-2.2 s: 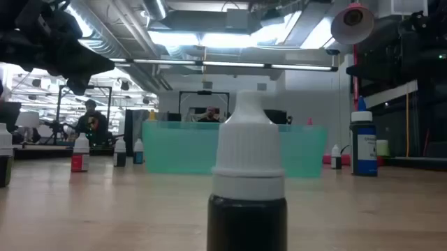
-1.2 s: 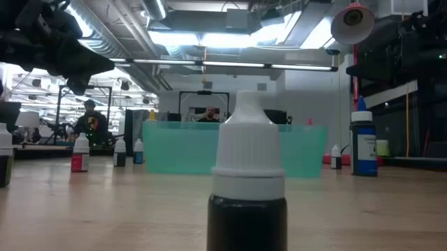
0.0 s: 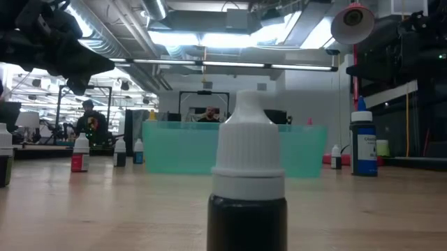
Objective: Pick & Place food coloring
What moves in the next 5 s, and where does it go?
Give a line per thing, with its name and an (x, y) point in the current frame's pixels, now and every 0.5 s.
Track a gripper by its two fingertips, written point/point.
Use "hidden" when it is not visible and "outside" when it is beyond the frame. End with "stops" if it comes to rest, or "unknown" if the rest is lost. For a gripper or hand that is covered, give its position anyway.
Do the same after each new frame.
robot's left gripper: (114, 67)/(114, 66) (114, 67)/(114, 66) (116, 70)/(116, 69) (120, 68)/(120, 68) (121, 65)/(121, 64) (121, 38)/(121, 37) (117, 57)/(119, 50) (121, 98)/(123, 96) (117, 138)/(122, 137) (118, 151)/(123, 149) (118, 153)/(121, 151)
robot's right gripper: (349, 68)/(349, 68) (349, 68)/(349, 68) (349, 67)/(349, 67) (349, 55)/(349, 56) (352, 41)/(352, 41) (360, 22)/(360, 22) (361, 20)/(361, 20) (359, 27)/(359, 28) stops

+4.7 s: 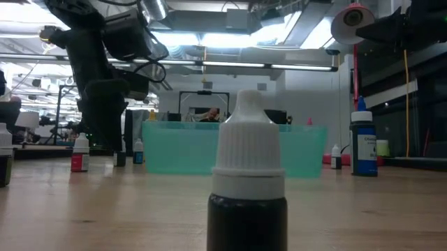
small black dropper bottle: (120, 153) (120, 153) (120, 153) (120, 153) (120, 153) (121, 152) (145, 99) (190, 64) (198, 98) hidden hidden
robot's left gripper: (116, 153)/(120, 152) (120, 152)/(123, 151) (120, 152)/(122, 151) (120, 152)/(123, 151) (120, 152)/(123, 151) (122, 151)/(124, 150) (148, 105)/(149, 103) (193, 52)/(194, 50) (205, 99)/(206, 98) (188, 137)/(189, 137) (188, 144)/(189, 144)

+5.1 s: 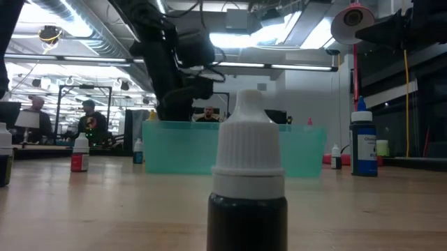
small blue-label dropper bottle: (138, 151) (138, 151) (138, 151) (138, 151) (138, 151) (138, 151) (138, 151) (141, 124) (149, 55) (172, 31) (192, 105)
robot's left gripper: (188, 149)/(190, 149) (191, 144)/(193, 145) (196, 113)/(198, 112) (134, 86)/(137, 84) (127, 107)/(134, 104) (134, 142)/(141, 142) (139, 154)/(144, 155) (142, 149)/(144, 149) (150, 58)/(151, 56) (173, 37)/(175, 34) (193, 108)/(194, 107)

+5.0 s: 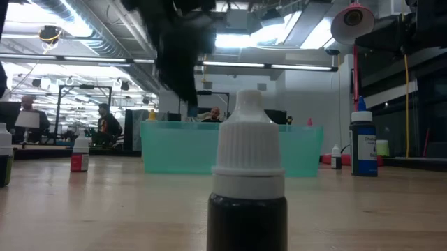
robot's left gripper: (193, 108)/(194, 107) (190, 155)/(191, 155) (197, 146)/(200, 147) (194, 72)/(197, 67) (120, 27)/(121, 14) (94, 69)/(93, 63) (77, 139)/(72, 137) (88, 153)/(86, 149) (82, 156)/(79, 152) (82, 154)/(80, 152) (88, 153)/(86, 149)

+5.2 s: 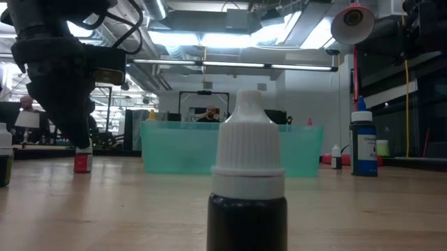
small red-label dropper bottle: (84, 153) (99, 119) (139, 52) (182, 54) (197, 109) (199, 140) (205, 151) hidden hidden hidden hidden
robot's left gripper: (90, 152)/(88, 148) (98, 140)/(98, 139) (143, 35)/(143, 31) (184, 56)/(185, 53) (197, 119)/(197, 118) (206, 142)/(206, 142) (208, 144)/(209, 144) (197, 109)/(197, 107) (135, 17)/(131, 2) (86, 1)/outside (57, 58)/(34, 36)

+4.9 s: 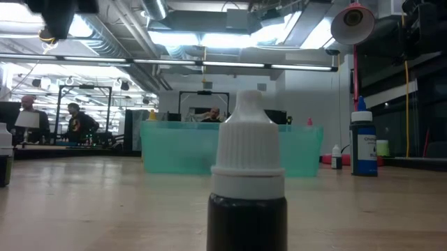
small green-label dropper bottle: (2, 156) (2, 156) (2, 156) (2, 156) (24, 125) (61, 72) (133, 1) (171, 24) (175, 75) (177, 116) (176, 144)
robot's left gripper: (62, 42)/(40, 19) (56, 103)/(41, 90) (34, 146)/(20, 138) (20, 158)/(2, 154) (5, 156)/outside (73, 75)/(69, 69) outside (172, 26)/(173, 22) (181, 85)/(182, 82) (179, 121)/(180, 118) (178, 148)/(179, 147)

